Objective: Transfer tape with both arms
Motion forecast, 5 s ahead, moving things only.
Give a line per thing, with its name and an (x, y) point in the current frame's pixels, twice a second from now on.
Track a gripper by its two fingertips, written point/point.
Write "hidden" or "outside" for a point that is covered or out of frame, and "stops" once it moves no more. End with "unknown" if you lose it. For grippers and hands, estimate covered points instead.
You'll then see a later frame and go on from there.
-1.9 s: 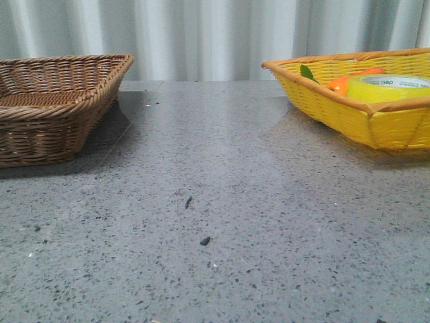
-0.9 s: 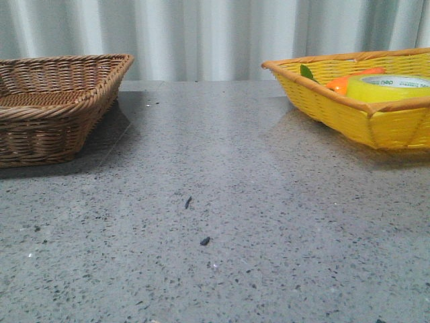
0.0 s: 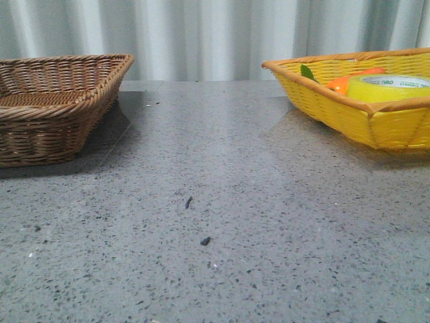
yellow tape roll: (391, 98) (391, 98) (391, 98) (391, 98) (391, 98) (391, 98) (391, 98) (391, 98) (390, 54) (389, 10) hidden

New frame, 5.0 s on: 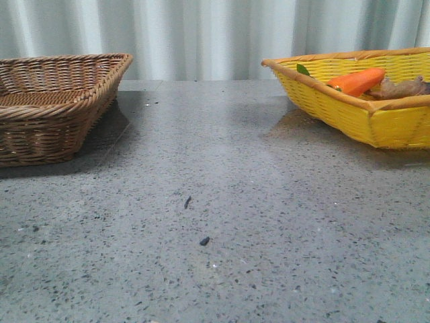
yellow tape roll: hidden (216, 112) (215, 114) (215, 114) (216, 114) (220, 115) (216, 93) (157, 4) (27, 30) (25, 80) (24, 100)
left gripper: outside outside outside outside (174, 31)/(205, 20) (177, 70)/(202, 64) (179, 101)/(199, 98) outside outside outside outside

